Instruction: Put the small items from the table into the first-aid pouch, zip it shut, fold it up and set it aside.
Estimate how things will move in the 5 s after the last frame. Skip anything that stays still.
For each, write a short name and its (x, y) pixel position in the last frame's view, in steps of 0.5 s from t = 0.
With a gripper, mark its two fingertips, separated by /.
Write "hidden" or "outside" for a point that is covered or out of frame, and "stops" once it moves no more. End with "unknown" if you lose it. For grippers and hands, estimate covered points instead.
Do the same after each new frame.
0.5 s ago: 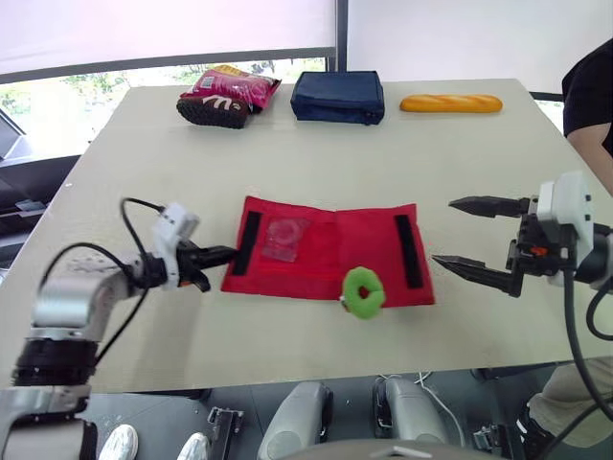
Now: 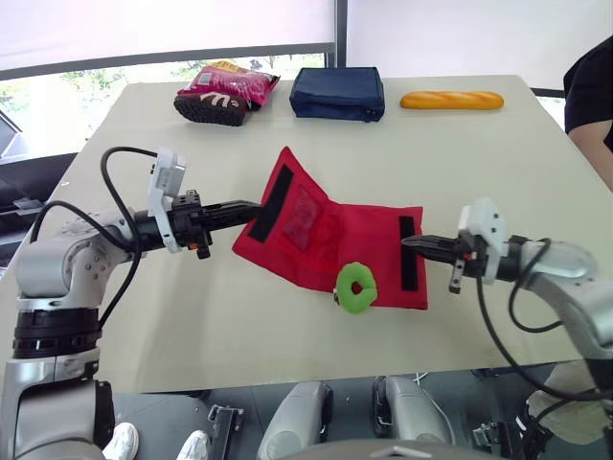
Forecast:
red first-aid pouch: (331, 243) (349, 243) (366, 242) (380, 242) (381, 246) (382, 250) (382, 250) (382, 249) (383, 247) (379, 248) (373, 250)
green plush ring: (363, 292) (363, 292) (363, 292) (363, 292) (363, 292) (363, 292) (363, 292) (365, 289) (368, 282) (362, 283) (351, 287)
left gripper: (262, 205)/(263, 210) (314, 210)/(314, 215) (365, 215)/(365, 219) (407, 222)/(407, 226) (412, 235)/(412, 239) (418, 248)/(418, 252) (417, 248)/(428, 270) (405, 246)/(418, 279) (381, 241)/(388, 280) (324, 217)/(330, 261) (291, 198)/(299, 243)
right gripper: (401, 240)/(401, 243) (398, 240)/(398, 244) (394, 241)/(394, 245) (401, 240)/(399, 249) (455, 233)/(440, 264) (509, 225)/(481, 279) (507, 224)/(477, 273) (478, 224)/(456, 260) (427, 230)/(420, 243) (418, 232)/(407, 243) (406, 254)/(397, 262)

